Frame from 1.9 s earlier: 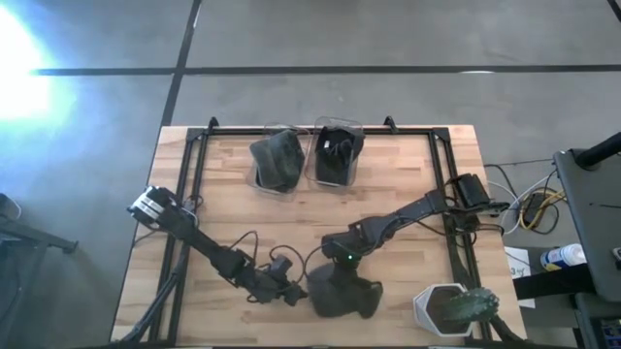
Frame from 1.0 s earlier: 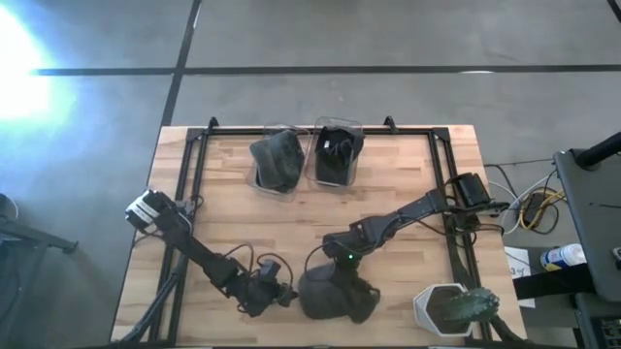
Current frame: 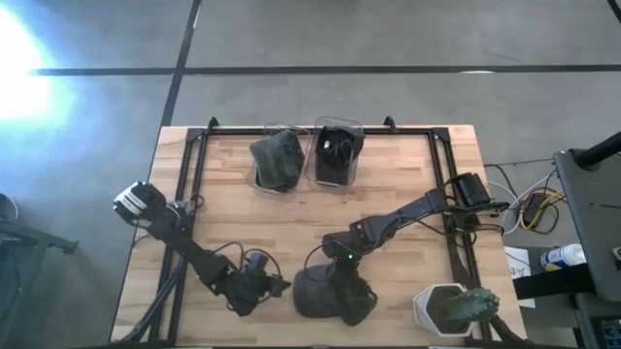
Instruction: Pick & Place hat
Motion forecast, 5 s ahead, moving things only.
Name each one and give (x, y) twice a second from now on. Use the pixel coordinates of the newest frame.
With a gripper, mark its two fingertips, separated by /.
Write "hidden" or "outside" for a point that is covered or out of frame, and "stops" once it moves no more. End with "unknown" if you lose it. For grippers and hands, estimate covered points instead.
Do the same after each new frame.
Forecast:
dark gray baseball cap: (334, 294) (332, 293) (330, 286) (316, 215) (320, 155) (334, 143) (340, 150) stops
robot's left gripper: (284, 284)/(290, 285) (298, 288)/(304, 288) (312, 280)/(312, 280) (297, 236)/(297, 236) (295, 152)/(295, 152) (325, 156)/(326, 156) (331, 161)/(331, 162) (327, 156)/(334, 163) (299, 162)/(307, 171) (283, 210)/(284, 217) (257, 210)/(251, 216)
robot's right gripper: (336, 276)/(338, 273) (335, 276)/(336, 273) (329, 275)/(331, 272) (340, 221)/(341, 218) (364, 186)/(366, 183) (363, 190)/(366, 187) (364, 191)/(366, 189) (364, 197)/(366, 195) (364, 198)/(367, 195) (367, 214)/(369, 211) (389, 213)/(389, 211)

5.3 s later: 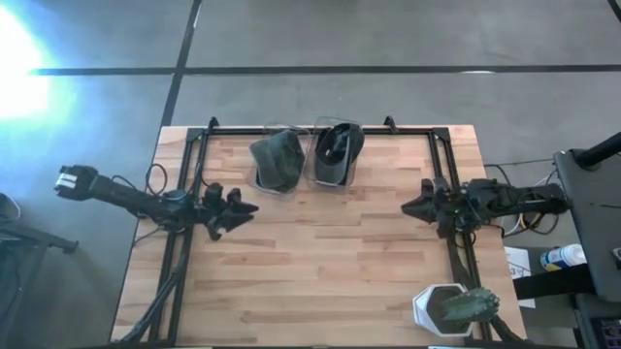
robot's left gripper: (257, 209)/(253, 216) (259, 208)/(255, 215) (251, 200)/(248, 206) (243, 197)/(243, 208) (245, 204)/(244, 216) stops
robot's right gripper: (401, 212)/(400, 209) (403, 202)/(403, 199) (400, 204)/(400, 201) (400, 204)/(400, 201) (400, 204)/(400, 201) (400, 204)/(400, 201) (400, 204)/(400, 201) (399, 204)/(398, 201) (393, 220)/(392, 216) stops

